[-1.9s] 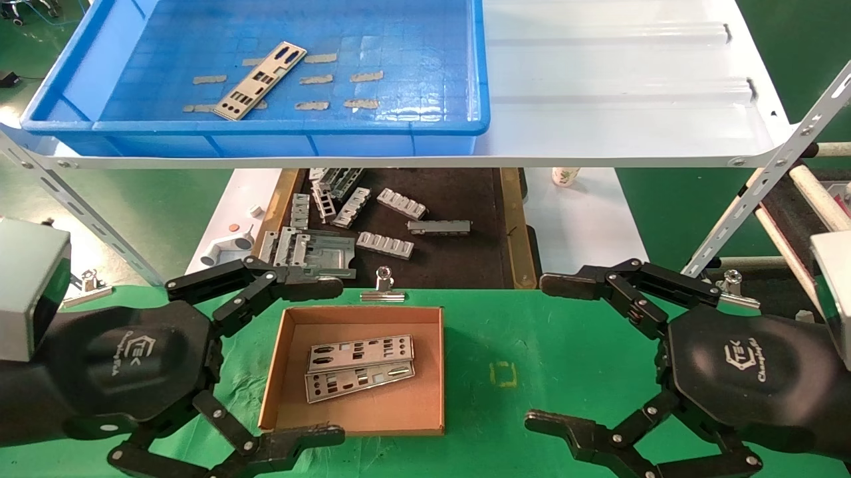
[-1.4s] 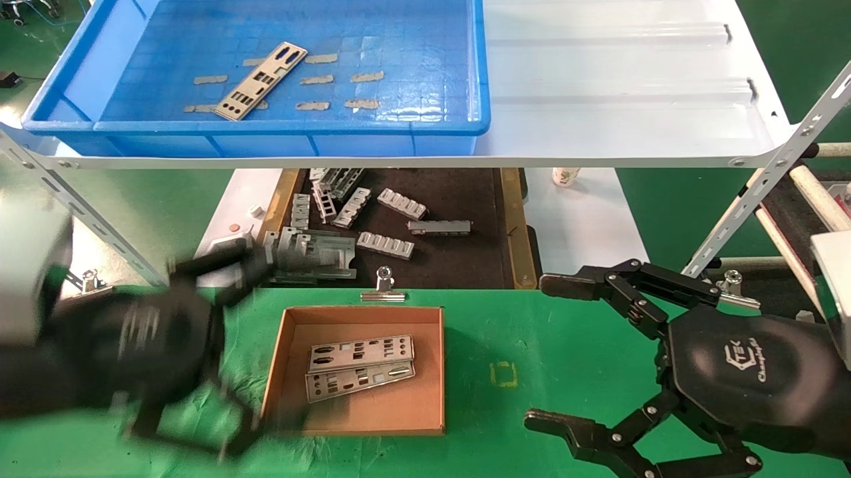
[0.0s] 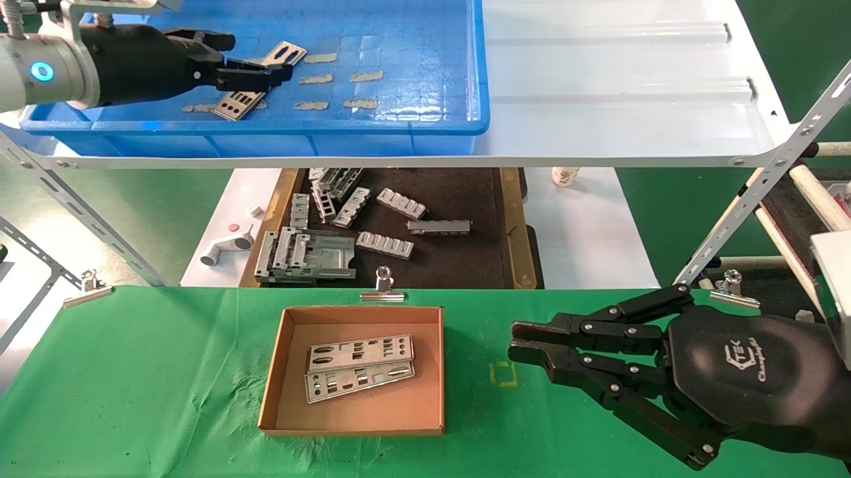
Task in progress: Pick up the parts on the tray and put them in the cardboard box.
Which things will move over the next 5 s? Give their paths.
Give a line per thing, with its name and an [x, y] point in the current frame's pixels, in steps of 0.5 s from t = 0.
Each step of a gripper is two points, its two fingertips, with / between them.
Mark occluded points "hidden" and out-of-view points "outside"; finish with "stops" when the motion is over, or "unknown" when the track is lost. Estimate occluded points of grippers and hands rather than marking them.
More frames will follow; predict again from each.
metal I/O shield plate: [259, 81] [260, 82] [260, 83] [261, 83] [264, 70] [288, 66] [345, 262] [361, 341] [361, 359] stops
left gripper: [235, 40]/[293, 70] [246, 47]/[293, 72] [257, 54]/[293, 73] [266, 59]/[294, 74] [270, 46]/[297, 59] [297, 42]/[326, 59] [356, 232]/[371, 286] [380, 319]/[386, 360] [382, 340]/[387, 373] [379, 330]/[386, 373] [375, 313]/[386, 370]

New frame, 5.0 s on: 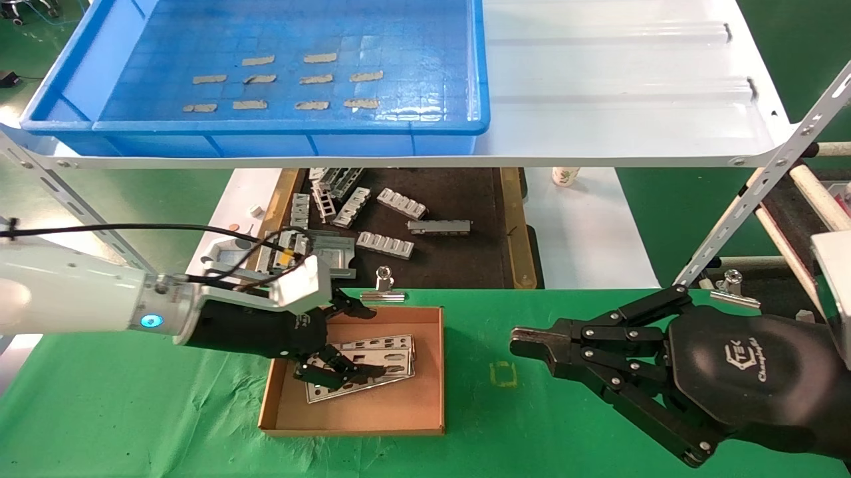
left gripper: [375, 313]/[386, 370] [378, 302]/[393, 371] [379, 279]/[395, 357] [365, 267]/[379, 360] [345, 284]/[348, 422] [341, 290]/[341, 443] [341, 290]/[341, 442] [341, 288]/[342, 438] stops
right gripper: [512, 336]/[511, 347] [514, 324]/[508, 360] [523, 304]/[511, 387] [536, 287]/[521, 412] [541, 284]/[526, 419] stops

